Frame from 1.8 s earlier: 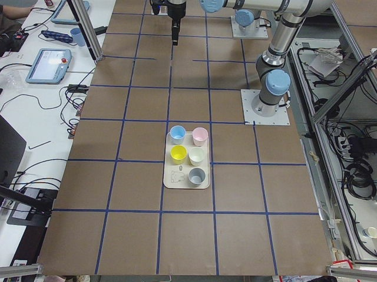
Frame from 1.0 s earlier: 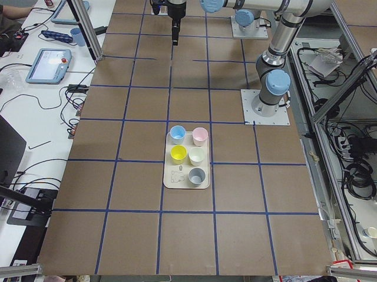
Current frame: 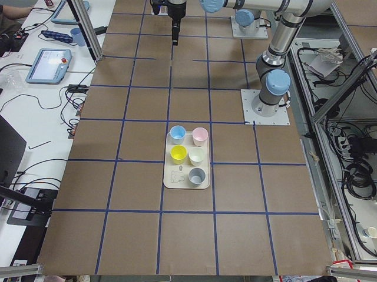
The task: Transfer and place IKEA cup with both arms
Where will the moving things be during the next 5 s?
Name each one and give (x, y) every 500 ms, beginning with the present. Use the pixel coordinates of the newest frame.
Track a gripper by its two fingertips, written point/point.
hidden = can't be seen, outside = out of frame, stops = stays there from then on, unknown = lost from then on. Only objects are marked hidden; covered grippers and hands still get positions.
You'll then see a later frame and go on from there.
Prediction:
robot's left gripper: (175, 46)/(177, 33) (175, 46)/(177, 33) (175, 46)/(177, 33) (175, 46)/(177, 33) (175, 46)/(177, 33) (176, 44)/(177, 30) (178, 43)/(176, 25) (175, 34)/(172, 15) (175, 31)/(173, 13) (178, 21)/(176, 4) (179, 15)/outside

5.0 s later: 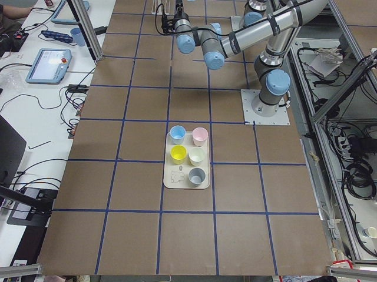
robot's left gripper: (179, 14)/outside (182, 16)/(181, 0) (185, 13)/outside (188, 12)/outside (192, 7)/outside (191, 4)/outside (189, 2)/outside outside outside outside outside

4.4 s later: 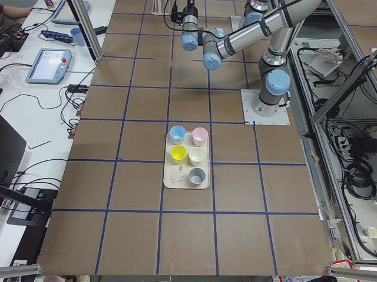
light blue cup: hidden hidden hidden (183, 23) (181, 50) (180, 77) (179, 104) (176, 129) (174, 154) (173, 169) (174, 171)
robot's left gripper: outside outside (190, 2)/(190, 1) (183, 28)/(183, 28) (174, 55)/(174, 55) (174, 81)/(174, 81) (176, 109)/(176, 109) (171, 140)/(171, 139) (168, 170)/(168, 169) (168, 175)/(169, 174) (169, 178)/(169, 177)

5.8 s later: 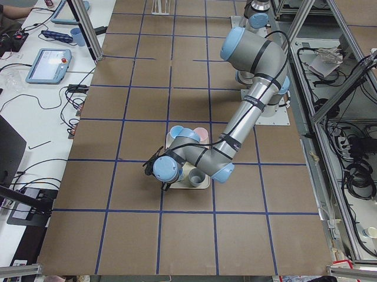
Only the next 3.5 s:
robot's left gripper: (173, 178)/(174, 177) (170, 184)/(176, 172) (168, 182)/(176, 167) (159, 138)/(166, 123) (158, 79)/(162, 65) (171, 50)/(173, 38) (180, 46)/(181, 34) (180, 44)/(180, 31)

